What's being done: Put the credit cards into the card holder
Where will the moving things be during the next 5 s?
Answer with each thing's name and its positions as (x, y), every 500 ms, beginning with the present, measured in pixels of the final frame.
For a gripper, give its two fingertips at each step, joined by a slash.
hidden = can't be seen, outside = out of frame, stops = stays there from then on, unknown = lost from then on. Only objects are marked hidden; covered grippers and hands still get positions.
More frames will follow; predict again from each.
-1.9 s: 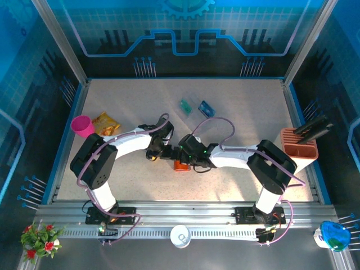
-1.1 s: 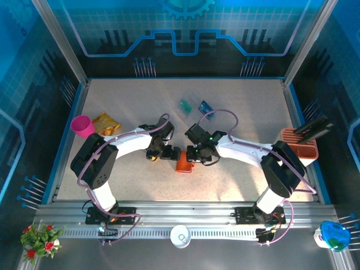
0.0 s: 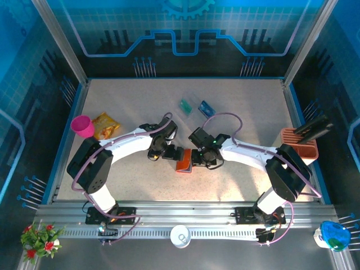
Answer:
robot's left gripper: (161, 156)/(179, 159) (162, 159)/(180, 164) (162, 159)/(180, 165) (162, 160)/(180, 165) (162, 159)/(180, 165) (162, 160)/(180, 166) (162, 160)/(180, 166) (162, 159)/(179, 165) (159, 161)/(177, 167) stops
robot's right gripper: (195, 163)/(200, 163) (198, 161)/(203, 162) (193, 159)/(198, 160) (193, 160)/(195, 160) (193, 160)/(193, 160) (191, 160)/(191, 160) stops

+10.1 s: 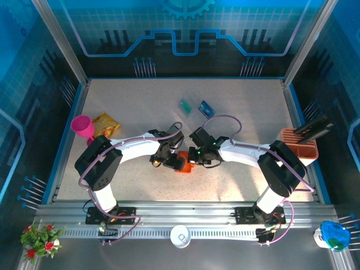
robot's left gripper: (160, 162)/(178, 168) (160, 162)/(178, 168) (160, 162)/(178, 168) (160, 162)/(178, 169) (160, 163)/(178, 169) (160, 163)/(177, 169) (160, 162)/(178, 167) (155, 135)/(174, 136) (125, 124)/(146, 124) (112, 124)/(132, 122) (117, 126)/(136, 126)
robot's right gripper: (191, 161)/(191, 161) (190, 158)/(190, 158) (189, 160)/(190, 161) (190, 161)/(190, 161) (189, 163)/(189, 163) (190, 164)/(190, 164) (189, 158)/(202, 160) (202, 126)/(220, 129) (230, 128)/(249, 130) (236, 127)/(255, 127) (231, 127)/(249, 124)

